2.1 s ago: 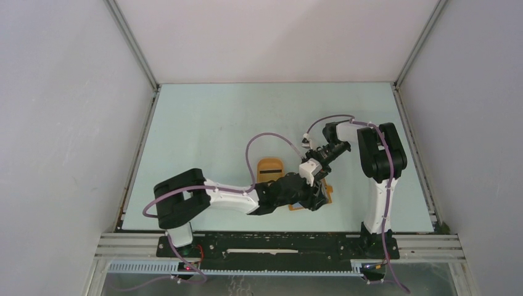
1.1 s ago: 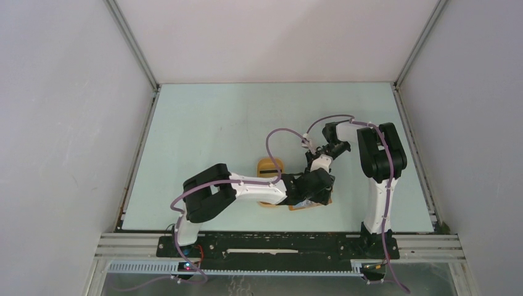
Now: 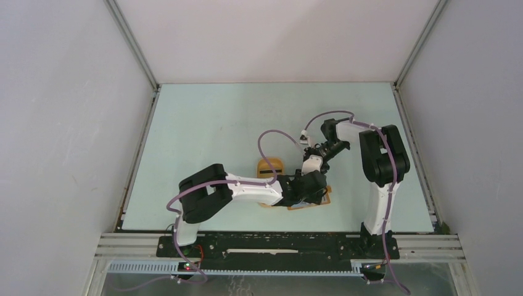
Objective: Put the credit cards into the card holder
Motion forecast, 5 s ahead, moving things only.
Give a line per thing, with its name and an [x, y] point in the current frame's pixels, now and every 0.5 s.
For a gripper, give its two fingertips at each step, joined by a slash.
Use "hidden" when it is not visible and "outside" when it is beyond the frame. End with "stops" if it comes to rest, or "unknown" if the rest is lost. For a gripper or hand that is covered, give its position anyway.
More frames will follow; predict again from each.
robot's left gripper: [307, 191]/[321, 195] [302, 187]/[315, 191] [286, 174]/[299, 180] [259, 169]/[280, 179] [269, 182]/[285, 193] [283, 193]/[291, 200] [285, 198]/[293, 203] [294, 194]/[304, 198] stops
robot's right gripper: [304, 182]/[306, 183] [307, 176]/[309, 176] [315, 170]/[316, 168] [306, 202]/[304, 192] [303, 188]/[304, 184] [306, 192]/[306, 191] stops

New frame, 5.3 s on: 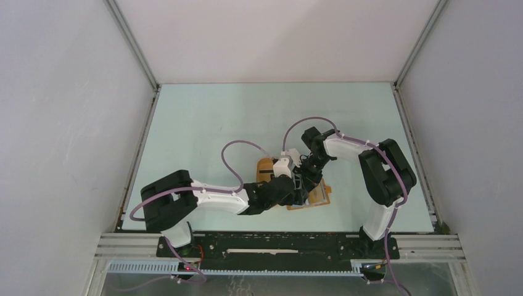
robot's left gripper: [293, 193]/[307, 194] [294, 195]/[308, 195] [298, 195]/[311, 197] [317, 194]/[331, 198] [312, 181]/[326, 188] [266, 165]/[286, 174] [239, 181]/[257, 182] [241, 184]/[255, 182] [243, 186]/[256, 184] stops
robot's right gripper: [306, 193]/[306, 193] [305, 194]/[306, 191] [316, 177]/[318, 174] [328, 165]/[331, 162] [330, 160]/[333, 156] [308, 173]/[309, 158] [273, 173]/[274, 167] [264, 186]/[267, 182] [265, 190]/[268, 185] stops

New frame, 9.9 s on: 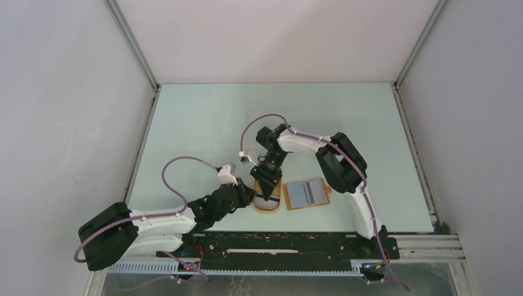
robot's left gripper: [253, 191]/[255, 191] [253, 191]/[254, 190] [252, 190]/[254, 190] [252, 191]/[253, 191] [251, 189]/[255, 188] [248, 191]/[251, 191] [246, 207]/[248, 207] [246, 214]/[249, 213] [249, 214]/[256, 212] stops

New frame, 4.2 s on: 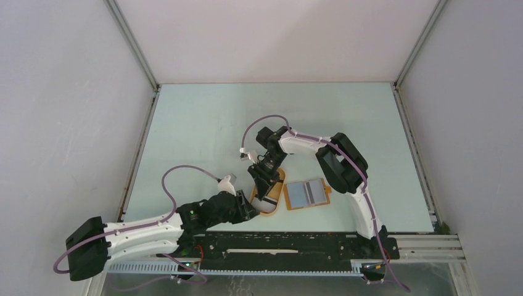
black credit card: hidden hidden hidden [265, 199] [266, 196] [267, 190] [267, 187] [267, 185] [268, 184] [268, 181] [280, 170]
robot's left gripper: [252, 213]/[258, 211] [253, 213]/[259, 212] [253, 213]/[258, 212] [250, 210]/[256, 208] [250, 209]/[256, 207] [250, 209]/[255, 207] [250, 209]/[255, 207] [250, 209]/[255, 207] [249, 209]/[255, 207] [248, 208]/[254, 206] [246, 200]/[256, 201]
robot's right gripper: [259, 200]/[264, 196] [260, 200]/[263, 196] [260, 200]/[262, 197] [261, 207]/[263, 204] [262, 204]/[265, 201] [265, 197]/[266, 197] [265, 197]/[267, 196] [267, 195]/[268, 194] [269, 190]/[269, 190] [271, 178]/[271, 178] [280, 169]/[280, 169]

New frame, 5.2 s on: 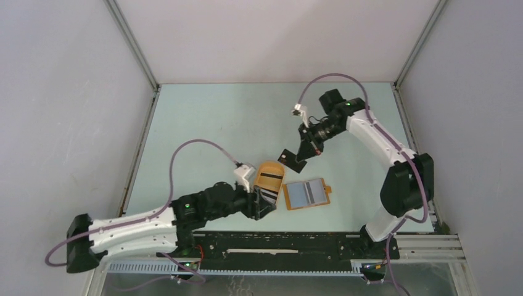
orange oval tray: [268, 185] [266, 184] [249, 170] [245, 164] [243, 160] stops
black credit card: [292, 161] [314, 151] [314, 156] [305, 161] [298, 165] [295, 167] [291, 170] [294, 186] [297, 191] stops
robot's left gripper: [267, 200]/[275, 206] [280, 210]/[285, 214] [261, 189]/[268, 191] [257, 172]/[269, 175] [280, 164]/[287, 166] [293, 164]/[293, 164] [291, 169]/[291, 169] [291, 187]/[291, 187] [295, 189]/[295, 189] stops
robot's right gripper: [297, 160]/[297, 160] [318, 152]/[318, 152] [318, 157]/[318, 157] [309, 165]/[309, 165] [304, 165]/[304, 165] [302, 166]/[302, 166] [307, 167]/[307, 163] [321, 178]/[322, 176] [322, 187]/[323, 185] [323, 193]/[325, 191] [324, 193]/[325, 192]

